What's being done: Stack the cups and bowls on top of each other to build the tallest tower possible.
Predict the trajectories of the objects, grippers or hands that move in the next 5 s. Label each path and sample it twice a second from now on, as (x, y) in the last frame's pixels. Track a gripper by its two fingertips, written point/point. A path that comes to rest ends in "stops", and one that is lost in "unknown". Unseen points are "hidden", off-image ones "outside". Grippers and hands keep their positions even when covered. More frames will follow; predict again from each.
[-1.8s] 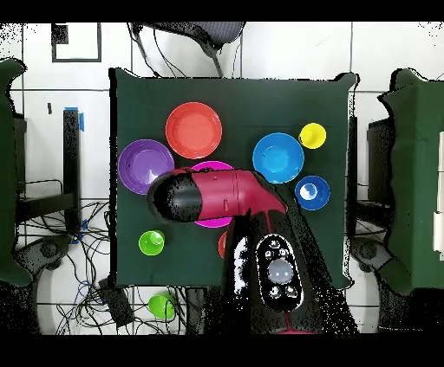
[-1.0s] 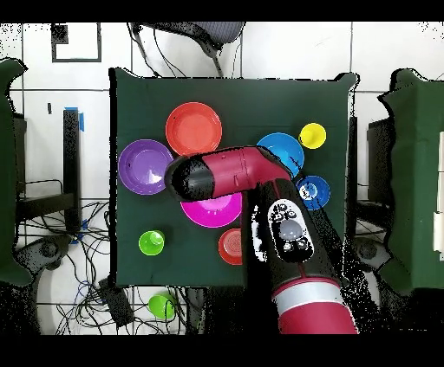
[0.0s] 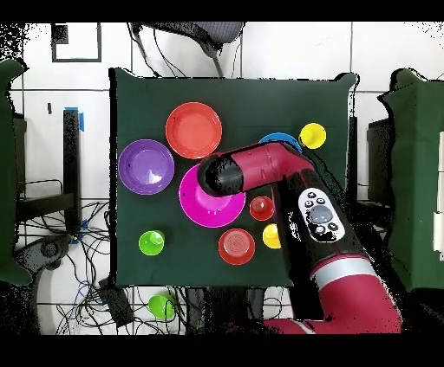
magenta bowl: (212, 194) (212, 194) (212, 194) (212, 194) (212, 194) (212, 194) (212, 194) (212, 194) (212, 194) (209, 196) (204, 200)
gripper: (223, 164)/(235, 158) (228, 161)/(240, 154) (233, 161)/(244, 154) (232, 174)/(243, 166) (227, 176)/(237, 169) (225, 176)/(236, 168) (224, 176)/(235, 168) (226, 179)/(236, 171) (228, 179)/(238, 171) (225, 185)/(234, 177) (221, 193)/(227, 189)

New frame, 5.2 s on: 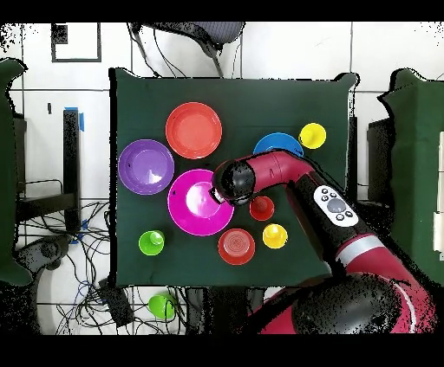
magenta bowl: (201, 202) (201, 203) (203, 202) (223, 191) (225, 171) (207, 135) (180, 116) (176, 111) (183, 111) (168, 116) (142, 124)
gripper: (221, 193)/(225, 189) (221, 192)/(223, 190) (221, 192)/(222, 191) (243, 175)/(243, 175) (249, 151)/(249, 151) (224, 113)/(224, 113) (173, 100)/(173, 100) (169, 95)/(169, 95) (181, 93)/(181, 93) (169, 97)/(169, 97) (149, 106)/(149, 106)

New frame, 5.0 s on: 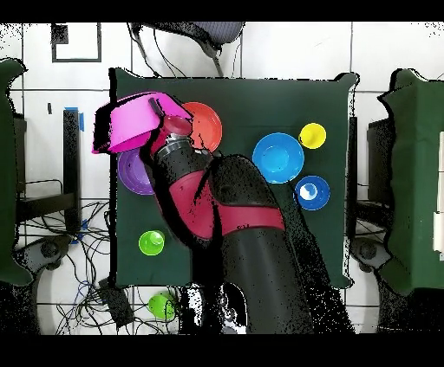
magenta bowl: (143, 123) (136, 130) (138, 134) (148, 137) (156, 143) (164, 149) (170, 157) (173, 168) (178, 178) (185, 189) (187, 196)
gripper: (148, 107)/(148, 107) (141, 113)/(141, 113) (142, 118)/(142, 118) (155, 121)/(155, 121) (162, 128)/(162, 128) (167, 136)/(167, 136) (172, 146)/(172, 146) (175, 157)/(175, 157) (180, 169)/(180, 169) (186, 181)/(186, 181) (189, 188)/(189, 188)

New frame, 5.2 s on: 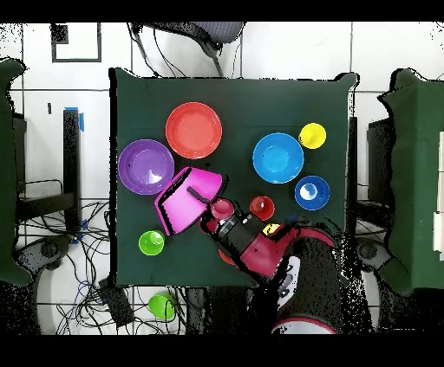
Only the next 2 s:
magenta bowl: (188, 199) (190, 206) (193, 213) (191, 216) (191, 217)
gripper: (189, 191)/(189, 191) (190, 199)/(190, 199) (194, 205)/(194, 205) (194, 209)/(194, 209) (193, 212)/(193, 212)

